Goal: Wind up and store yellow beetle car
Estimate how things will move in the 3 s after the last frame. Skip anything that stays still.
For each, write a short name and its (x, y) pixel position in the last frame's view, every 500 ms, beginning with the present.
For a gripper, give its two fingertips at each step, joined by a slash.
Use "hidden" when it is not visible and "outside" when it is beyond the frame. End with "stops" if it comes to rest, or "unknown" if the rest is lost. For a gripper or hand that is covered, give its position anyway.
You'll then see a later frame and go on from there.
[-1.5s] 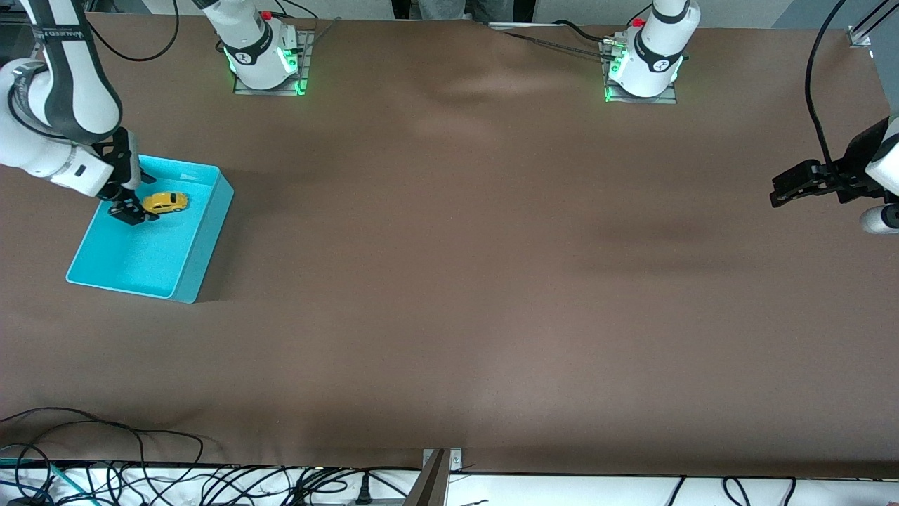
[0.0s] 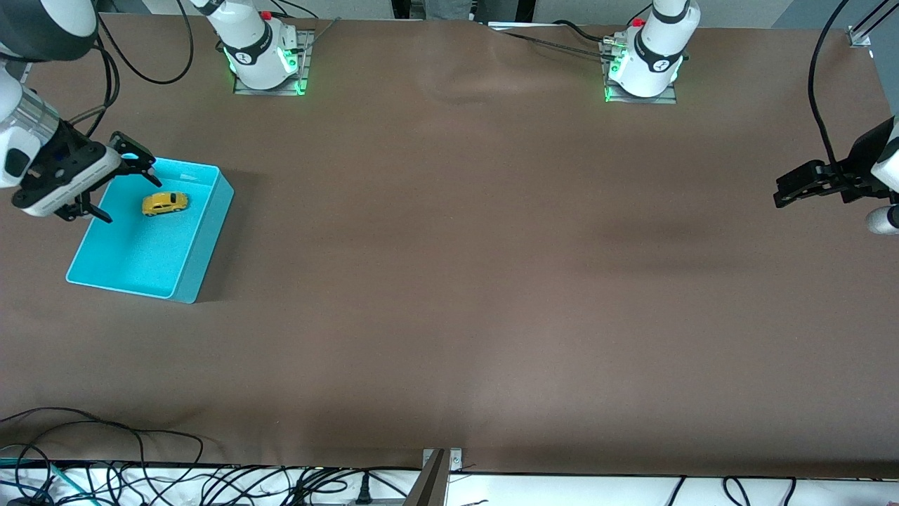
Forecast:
robot's right gripper: (111, 218)/(155, 185) (83, 187)/(139, 172) (94, 169)/(148, 168) (94, 162)/(148, 163) (77, 162)/(131, 165) (83, 166)/(136, 169) (86, 167)/(140, 166)

